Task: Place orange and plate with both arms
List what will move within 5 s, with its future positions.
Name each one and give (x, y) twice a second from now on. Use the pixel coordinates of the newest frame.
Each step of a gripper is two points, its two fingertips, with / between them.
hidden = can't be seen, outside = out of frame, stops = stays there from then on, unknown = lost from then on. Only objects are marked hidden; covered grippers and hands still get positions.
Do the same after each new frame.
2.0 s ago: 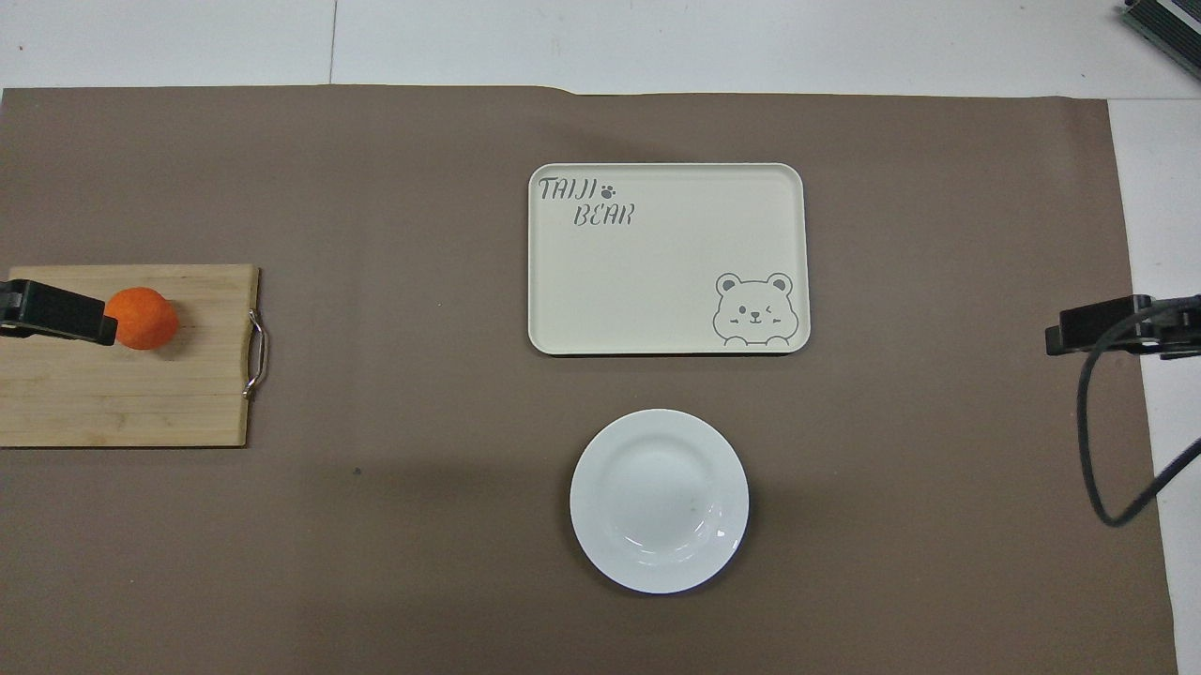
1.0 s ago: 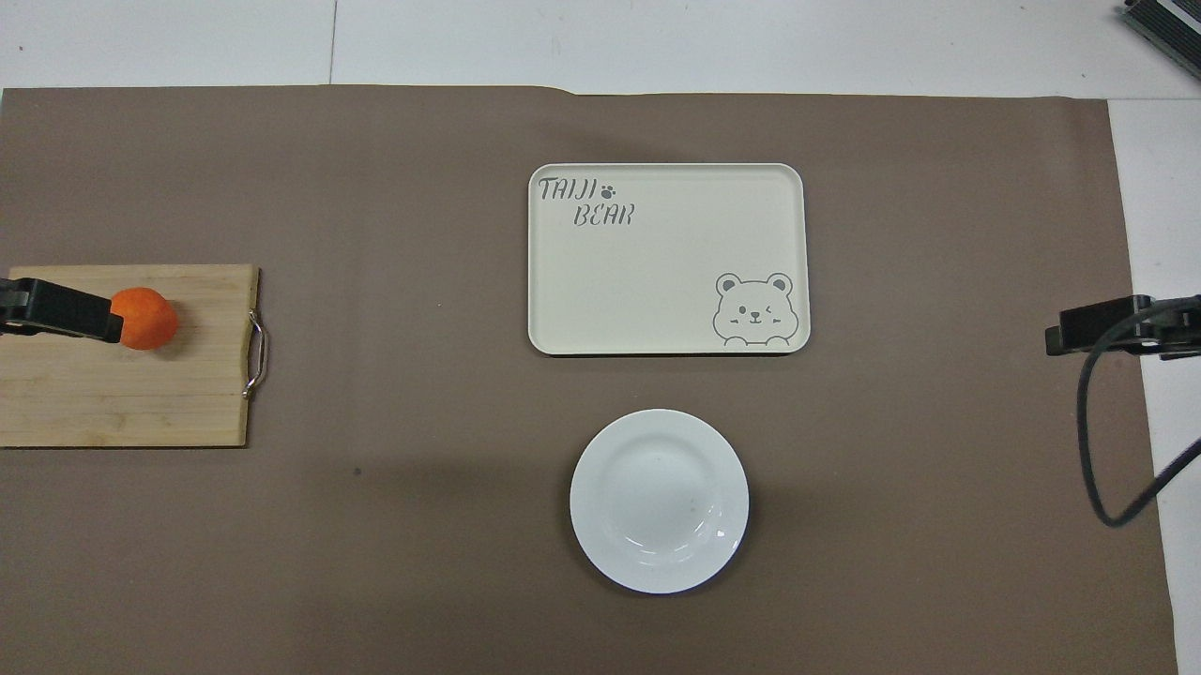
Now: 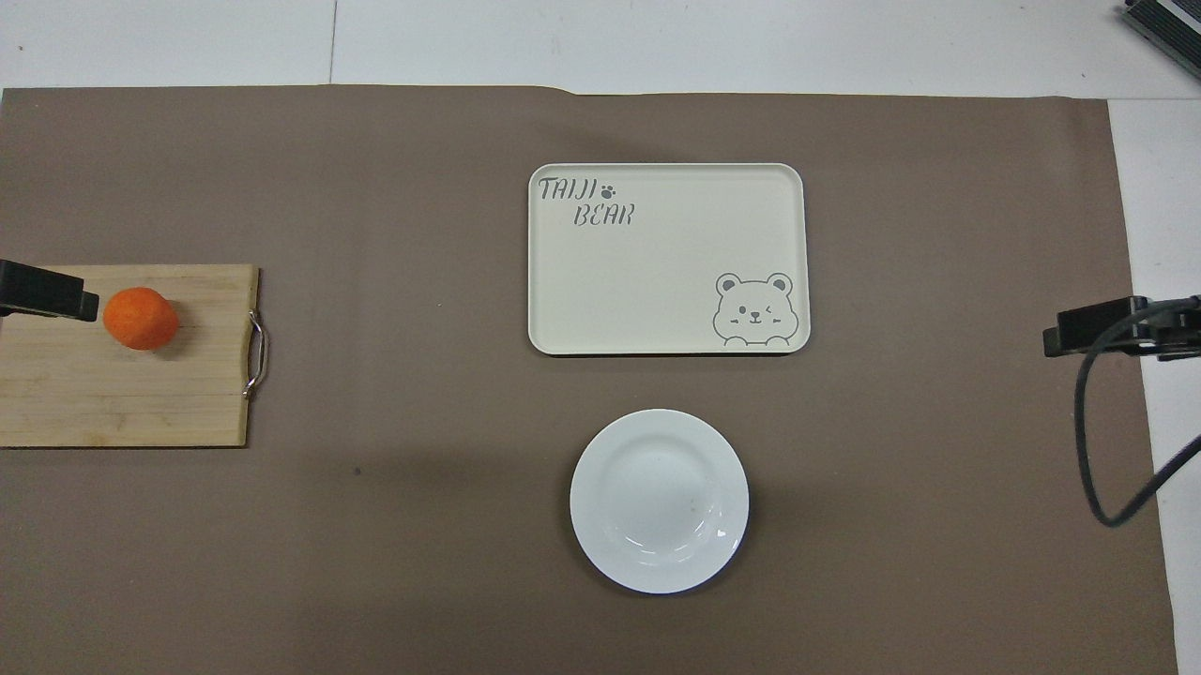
orange: (141, 319) (141, 319) (141, 319) (141, 319) (141, 319) (141, 319) (142, 318) (151, 314) (262, 269) (457, 321) hidden
robot's left gripper: (81, 305)/outside (51, 294)/outside (67, 286)/outside (97, 293)/(1, 287) (108, 291)/(15, 286) (117, 296)/(37, 296) (166, 305)/(95, 305) (177, 314)/(118, 315) (279, 261)/(217, 252) (506, 308)/(445, 300) (657, 424)/(595, 405)

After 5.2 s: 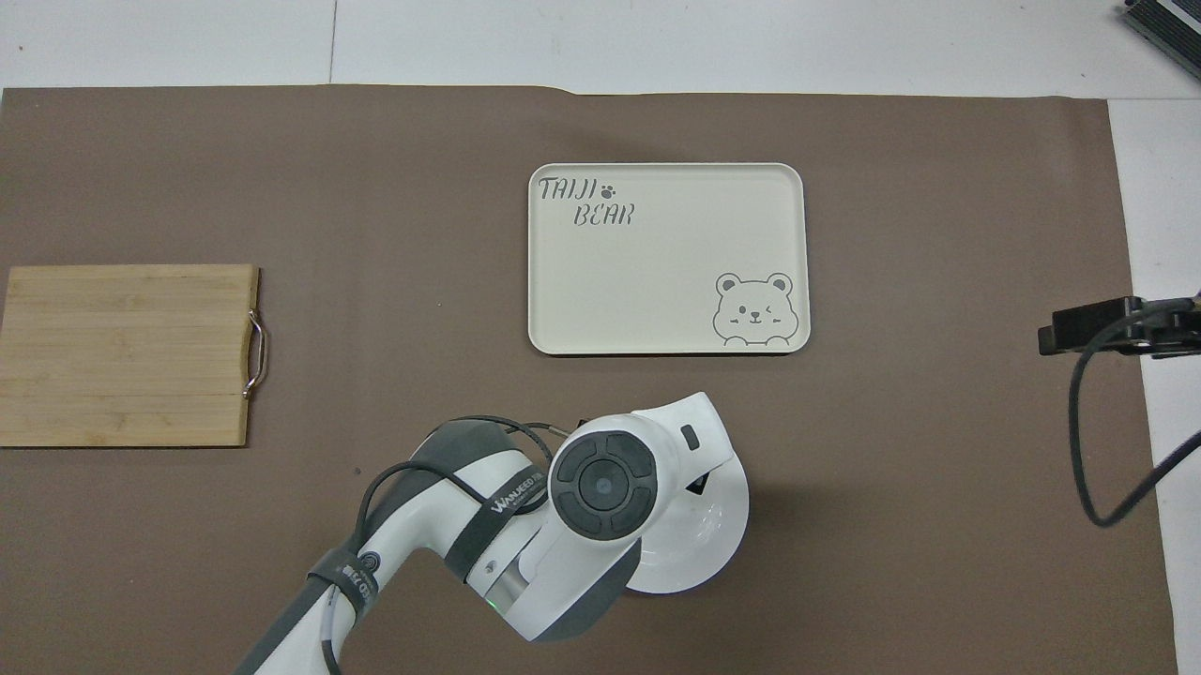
robot's left gripper: (677, 459)/(617, 436) (676, 492)/(619, 468) (688, 498)/(623, 470) (646, 414)/(574, 395) (465, 315)/(387, 301) (263, 317)/(168, 295) (160, 320)/(53, 303) (94, 315)/outside (107, 317)/outside (102, 326)/outside (90, 326)/outside
robot's right gripper: (1153, 347)/(1049, 342) (1153, 347)/(1049, 342) (1153, 347)/(1049, 342) (1153, 347)/(1049, 342) (1153, 347)/(1049, 342) (1153, 347)/(1049, 342) (1153, 347)/(1049, 342) (1161, 347)/(1056, 341) (1162, 355)/(1060, 347) (1004, 361)/(927, 351) (860, 386)/(803, 370)

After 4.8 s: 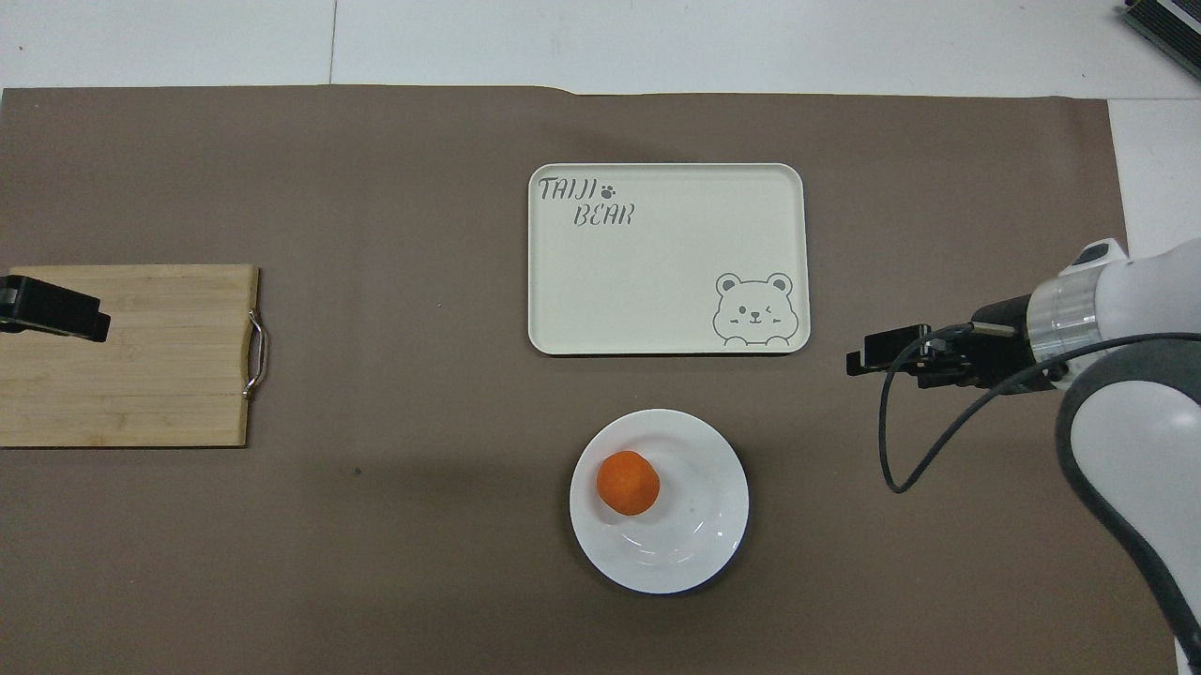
orange: (627, 484) (627, 484) (627, 484) (627, 484) (627, 484) (624, 484) (614, 484) (608, 465) (606, 435) (595, 403) (636, 324)
white plate: (659, 501) (659, 501) (659, 501) (659, 501) (658, 501) (656, 503) (649, 506) (639, 494) (635, 470) (638, 427) (676, 352)
robot's right gripper: (918, 376)/(853, 364) (811, 398)/(758, 378) (768, 422)/(722, 407) (758, 438)/(718, 427) (738, 456)/(704, 447) (716, 476)/(681, 467) (707, 477)/(684, 471) (694, 475)/(691, 474) (688, 443)/(686, 443) (695, 400)/(693, 400) (732, 323)/(730, 323)

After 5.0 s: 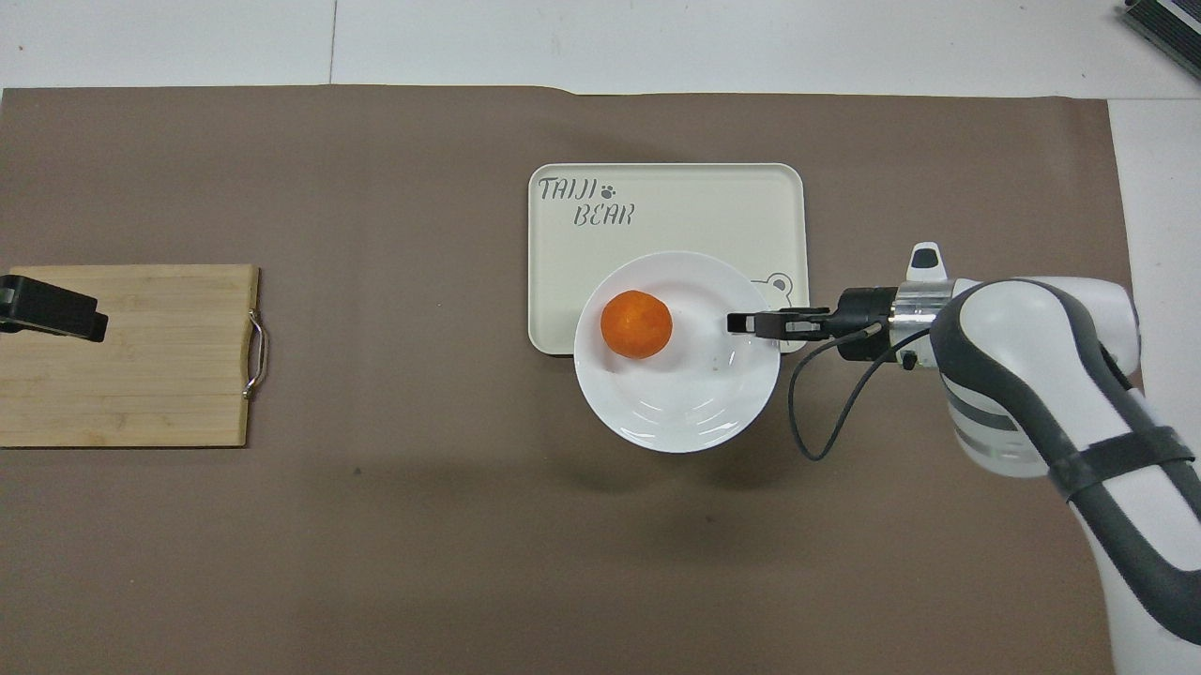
orange: (636, 324) (645, 242) (622, 220) (606, 226) (610, 234) (619, 238) stops
white plate: (676, 352) (683, 270) (661, 240) (642, 245) (647, 253) stops
robot's right gripper: (731, 323)/(729, 324) (740, 243)/(738, 242) (712, 220)/(710, 219) (695, 225)/(693, 224) (700, 231)/(697, 230) (745, 225)/(714, 223) (834, 198)/(783, 195) (944, 196)/(869, 193) (1065, 270)/(977, 260) (1129, 358)/(1033, 348) (1130, 343)/(1032, 345)

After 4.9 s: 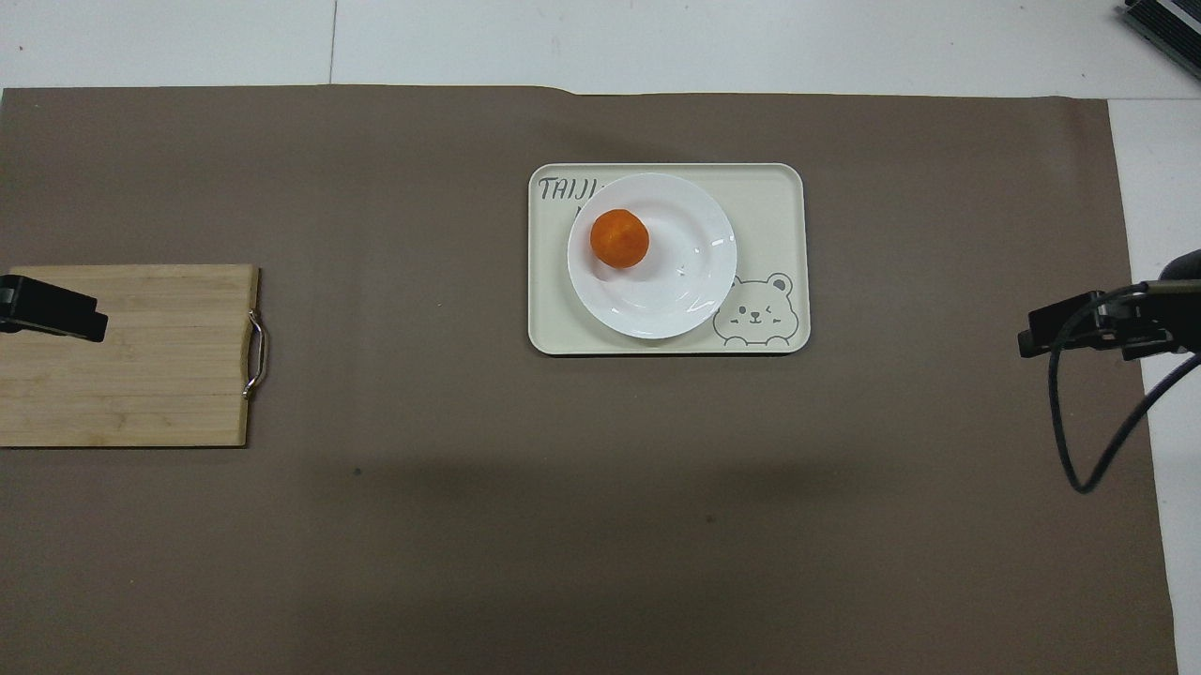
robot's left gripper: (89, 326)/outside (89, 326)/outside (89, 326)/outside (89, 326)/outside (89, 326)/outside (89, 326)/outside (89, 326)/outside (91, 326)/outside (190, 293)/(76, 280) (243, 298)/(130, 281) (91, 302)/outside
robot's right gripper: (1124, 350)/(1028, 345) (1172, 335)/(1063, 337) (1167, 344)/(1061, 343) (1157, 343)/(1051, 343) (1176, 341)/(1066, 345) (1155, 341)/(1050, 345) stops

